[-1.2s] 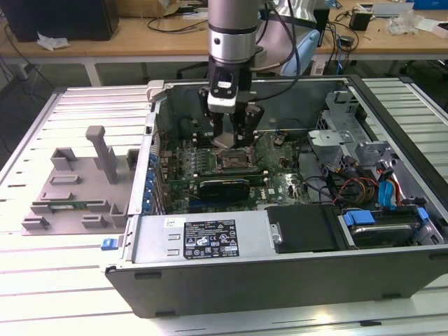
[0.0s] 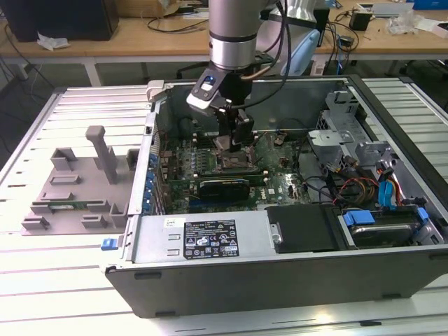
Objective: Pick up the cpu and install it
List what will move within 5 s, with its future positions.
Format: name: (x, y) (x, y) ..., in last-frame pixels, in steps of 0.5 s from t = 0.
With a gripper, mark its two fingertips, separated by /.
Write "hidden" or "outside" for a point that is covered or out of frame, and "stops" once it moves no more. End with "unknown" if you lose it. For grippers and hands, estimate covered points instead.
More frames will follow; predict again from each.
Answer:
square silver CPU: (227, 143) (228, 143) (229, 144) (230, 144) (232, 145) (233, 146) (233, 148) (234, 149) (234, 150) (235, 152) (235, 154)
gripper: (234, 151)/(225, 138) (237, 151)/(229, 138) (237, 152)/(231, 139) (235, 153)/(232, 140) (235, 154)/(233, 141) (236, 156)/(234, 142) (236, 157)/(234, 144) (236, 158)/(234, 144) (237, 159)/(234, 146) (238, 161)/(235, 148) (237, 164)/(235, 150)

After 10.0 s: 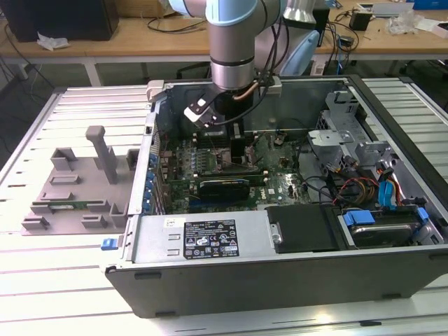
gripper: (236, 163)/(234, 147) (237, 159)/(234, 144) (236, 158)/(235, 145) (236, 155)/(235, 150) (236, 152)/(235, 152) (236, 147)/(236, 147) (236, 146)/(236, 146) (236, 146)/(236, 146) (236, 146)/(236, 145) stops

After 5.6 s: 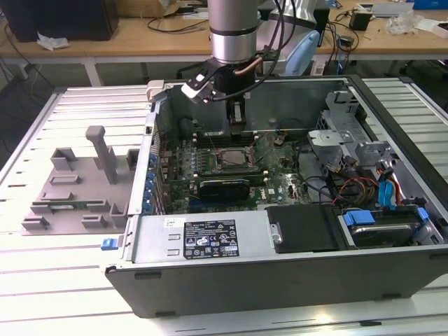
gripper: (236, 141)/(236, 141) (237, 141)/(237, 141) (241, 141)/(241, 141) (245, 141)/(245, 141) (248, 138)/(248, 138) (249, 134)/(249, 134) (250, 133)/(250, 133) (257, 133)/(257, 133) (267, 133)/(267, 133) (280, 132)/(279, 132) (281, 133)/(281, 132)

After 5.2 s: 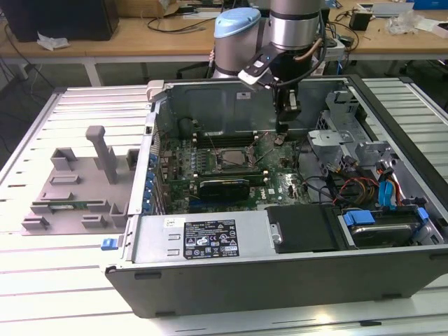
hinged metal CPU socket cover: (262, 148) (262, 148) (262, 148) (262, 148) (262, 148) (262, 148) (257, 148) (252, 148) (242, 153) (234, 158) (234, 158)
gripper: (282, 133)/(282, 133) (282, 135)/(282, 135) (282, 140)/(281, 140) (281, 144)/(281, 143) (280, 145)/(280, 144) (277, 145)/(277, 144) (271, 145)/(271, 144) (264, 145)/(264, 145) (253, 145)/(253, 145) (246, 145)/(246, 145) (240, 145)/(240, 145)

